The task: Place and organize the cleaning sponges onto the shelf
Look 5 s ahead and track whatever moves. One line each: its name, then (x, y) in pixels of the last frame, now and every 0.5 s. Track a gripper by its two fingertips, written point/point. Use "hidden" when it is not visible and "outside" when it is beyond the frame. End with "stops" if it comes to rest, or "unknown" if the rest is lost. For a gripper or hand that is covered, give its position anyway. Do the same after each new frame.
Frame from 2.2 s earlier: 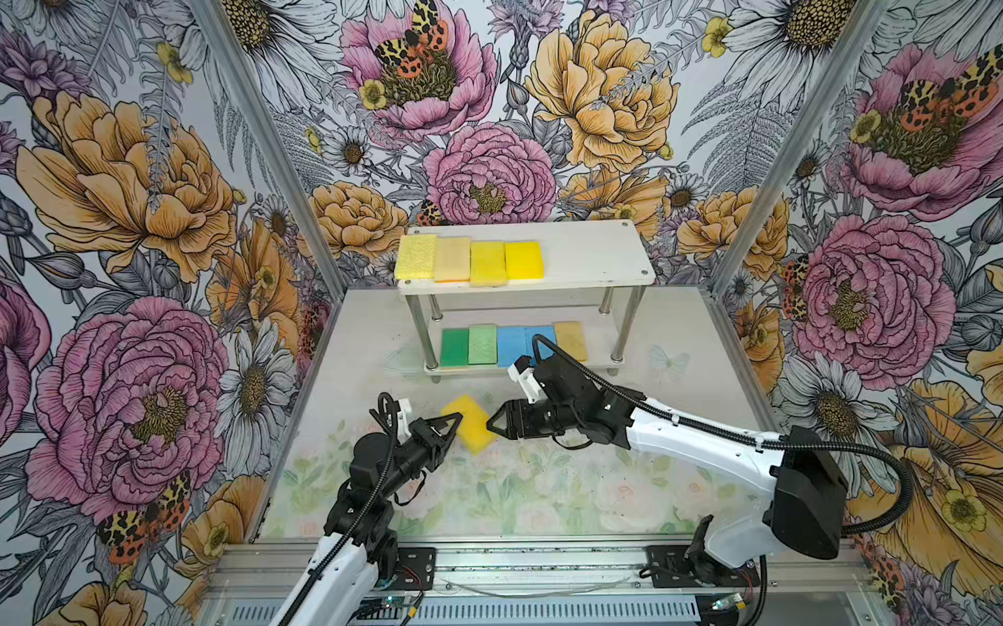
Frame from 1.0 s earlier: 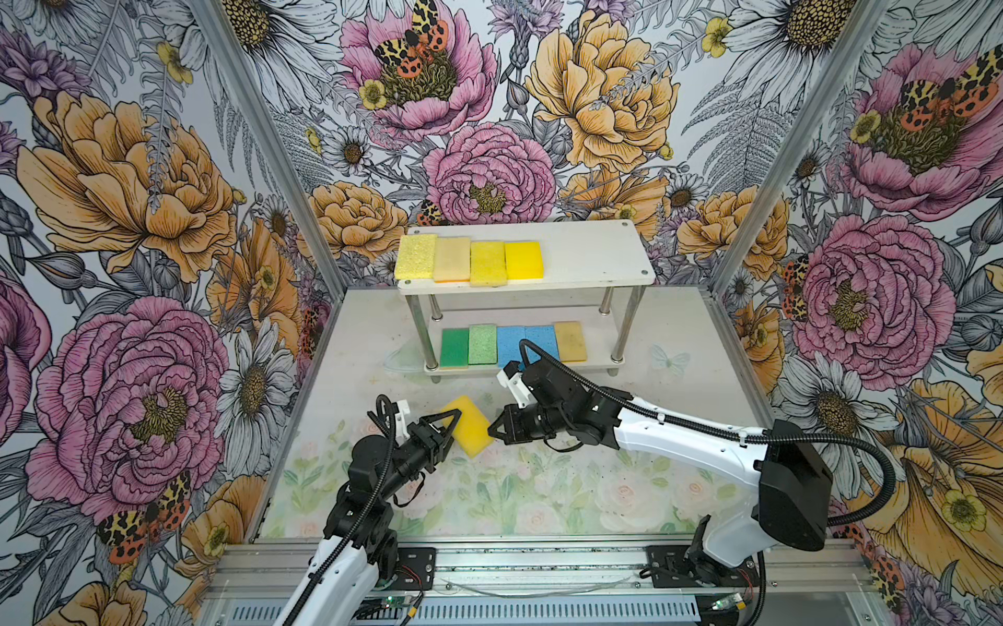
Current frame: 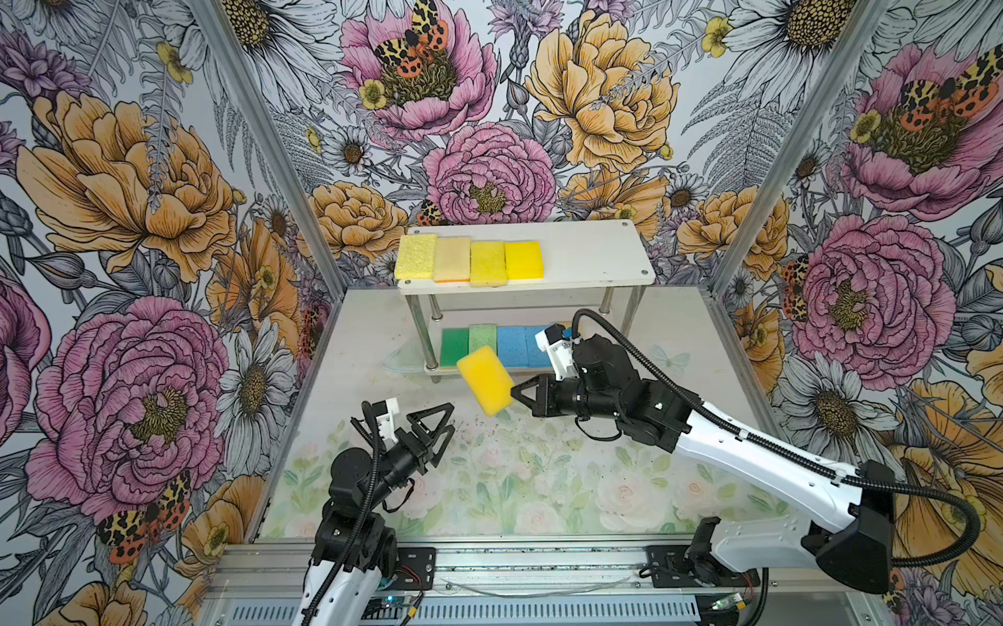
golden yellow sponge: (487, 380) (510, 325) (534, 273) (563, 237) (592, 219) (603, 205) (577, 238) (566, 248) (562, 252) stops
robot's left gripper: (452, 427)/(452, 406) (449, 432)/(449, 408) (446, 423)/(454, 398) (433, 399)/(459, 382) (427, 400)/(458, 391) stops
robot's right gripper: (512, 392)/(513, 392) (530, 341)/(530, 341) (565, 287)/(565, 287) (591, 248)/(591, 248) (612, 245)/(612, 245) (622, 228)/(622, 228) (597, 252)/(597, 253) (585, 261)/(586, 261) (580, 264)/(580, 264) stops

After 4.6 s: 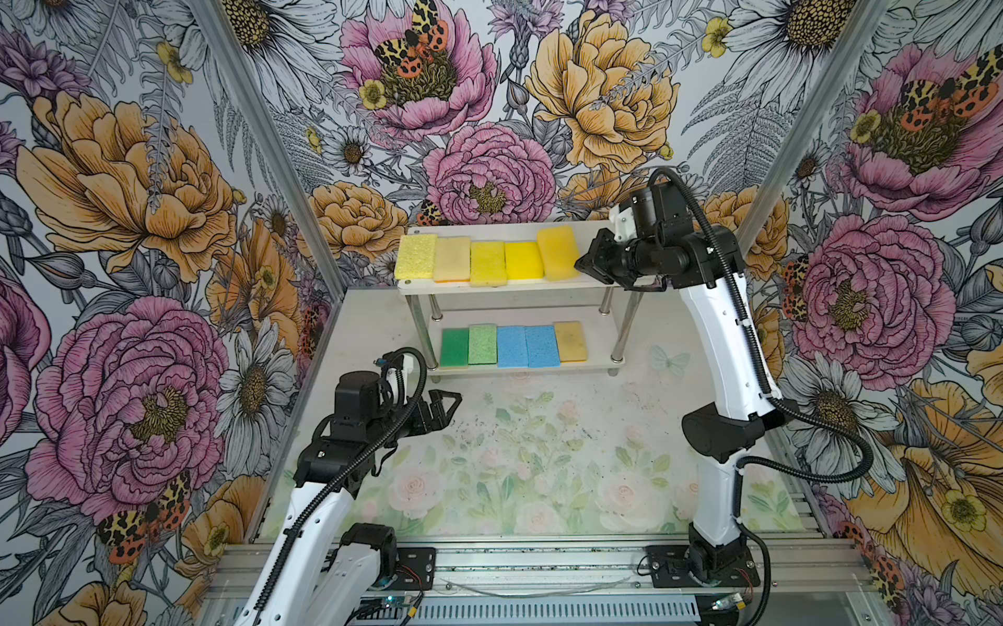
robot's right gripper: (577, 264)/(578, 265) (571, 266)/(579, 271) (567, 263)/(584, 275) (535, 260)/(554, 268) (515, 266)/(535, 273) (525, 265)/(545, 271) (530, 267)/(551, 273) (535, 265)/(557, 271) (573, 244)/(595, 251) (581, 254)/(598, 261) (578, 262)/(582, 264)

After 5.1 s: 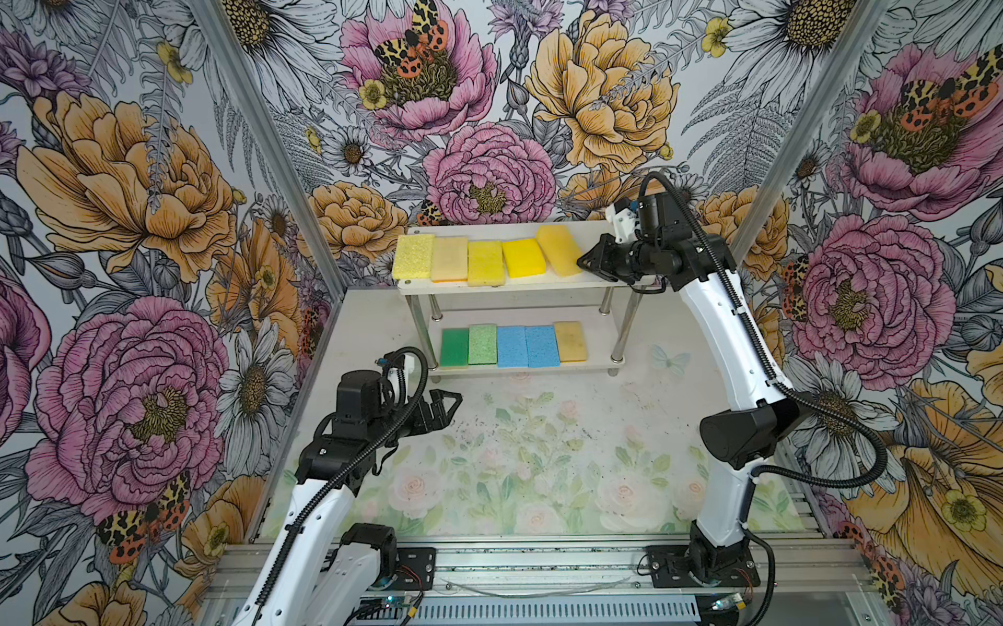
robot's left gripper: (428, 405)/(460, 398) (428, 405)/(461, 398) (428, 405)/(461, 398) (428, 405)/(461, 398) (428, 405)/(461, 398) (397, 399)/(433, 384) (362, 392)/(402, 373) (345, 383)/(386, 365) (360, 375)/(398, 363) (370, 369)/(409, 362) (369, 366)/(409, 358)
robot's right gripper: (579, 262)/(581, 263) (588, 258)/(596, 263) (582, 250)/(598, 260) (562, 257)/(578, 266) (577, 258)/(596, 269) (659, 289)/(705, 295) (657, 356)/(700, 358) (655, 356)/(697, 359) (653, 359)/(693, 362) stops

